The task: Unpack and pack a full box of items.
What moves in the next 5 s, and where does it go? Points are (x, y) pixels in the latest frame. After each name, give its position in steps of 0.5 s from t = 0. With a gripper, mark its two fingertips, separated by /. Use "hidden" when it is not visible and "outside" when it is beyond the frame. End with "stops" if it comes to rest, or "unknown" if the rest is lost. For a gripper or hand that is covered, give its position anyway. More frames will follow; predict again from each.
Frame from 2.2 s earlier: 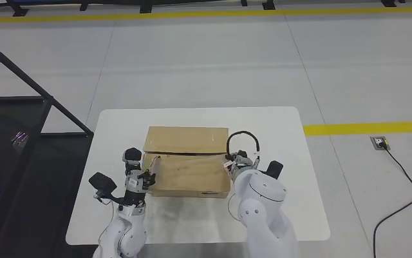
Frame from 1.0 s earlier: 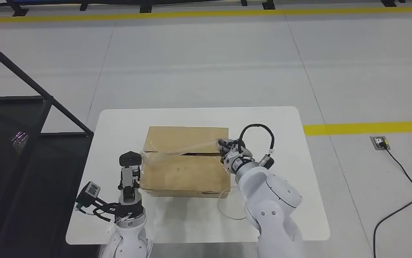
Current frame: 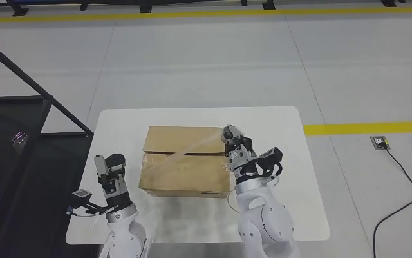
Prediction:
robot's left gripper: (114, 157)/(97, 158) (100, 157)/(89, 160) (107, 156)/(100, 161) (91, 159)/(96, 160) (96, 165)/(94, 161) (99, 166)/(119, 168) (128, 171)/(144, 175) (139, 173)/(157, 185) (108, 157)/(130, 170) (123, 146)/(146, 152) (137, 145)/(153, 151)
robot's right gripper: (231, 125)/(230, 125) (225, 131)/(225, 132) (231, 135)/(230, 136) (227, 151)/(226, 152) (227, 150)/(227, 150) (227, 148)/(227, 148) (228, 154)/(228, 154) (229, 156)/(229, 156) (228, 157)/(228, 157) (227, 158)/(227, 158) (224, 158)/(224, 158)

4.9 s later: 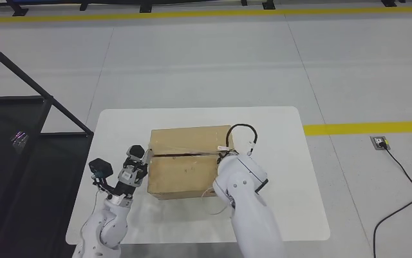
robot's left gripper: (137, 145)/(152, 151) (144, 143)/(154, 146) (143, 149)/(144, 149) (142, 156)/(142, 156) (143, 155)/(143, 155) (142, 155)/(142, 155) (143, 154)/(143, 154) (142, 153)/(142, 153) (143, 152)/(143, 152) stops
robot's right gripper: (225, 158)/(225, 158) (223, 158)/(223, 158) (225, 158)/(224, 158) (226, 158)/(225, 158) (241, 146)/(217, 168) (256, 139)/(221, 164) (228, 125)/(215, 160) (223, 127)/(217, 161) (180, 137)/(220, 151) (191, 158)/(241, 155) (191, 160)/(237, 150)

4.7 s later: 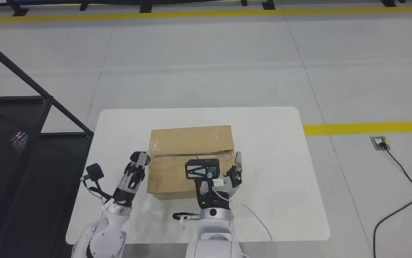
robot's right gripper: (192, 158)/(242, 155) (203, 169)/(235, 154) (201, 171)/(225, 149) (200, 166)/(222, 143) (205, 163)/(230, 144) (209, 158)/(238, 143) (209, 155)/(245, 145) (213, 158)/(245, 145) (208, 154)/(240, 141) (212, 153)/(246, 144) (213, 156)/(246, 144)

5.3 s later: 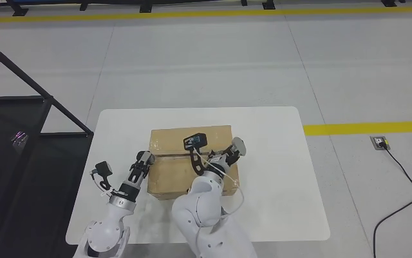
robot's left gripper: (149, 151)/(149, 151) (149, 151)/(149, 151) (144, 156)/(144, 149) (141, 154)/(136, 149) (159, 152)/(158, 140) (141, 157)/(140, 145) (139, 155)/(136, 145) (137, 154)/(134, 145) (137, 153)/(133, 146) (127, 153)/(120, 148) (120, 160)/(109, 156)
robot's right gripper: (210, 152)/(243, 141) (211, 153)/(243, 141) (212, 154)/(244, 142) (212, 154)/(244, 143) (213, 154)/(246, 144) (212, 153)/(244, 142) (211, 154)/(249, 150) (213, 159)/(252, 156) (168, 152)/(206, 150) (162, 153)/(194, 155) (153, 141)/(175, 153)

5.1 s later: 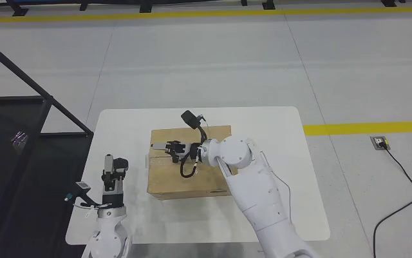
robot's left gripper: (119, 160)/(108, 156) (118, 159)/(106, 156) (121, 159)/(110, 155) (125, 155)/(114, 151) (128, 154)/(119, 150) (128, 155)/(118, 151) (126, 152)/(109, 152) (153, 156)/(138, 151) (143, 159)/(131, 150) (155, 155)/(141, 149) (148, 159)/(137, 149)
robot's right gripper: (151, 145)/(174, 155) (142, 150)/(164, 151) (142, 155)/(167, 159) (160, 154)/(182, 160) (185, 145)/(201, 159) (211, 139)/(221, 156) (238, 133)/(237, 151) (233, 145)/(229, 154) (227, 143)/(225, 152) stops

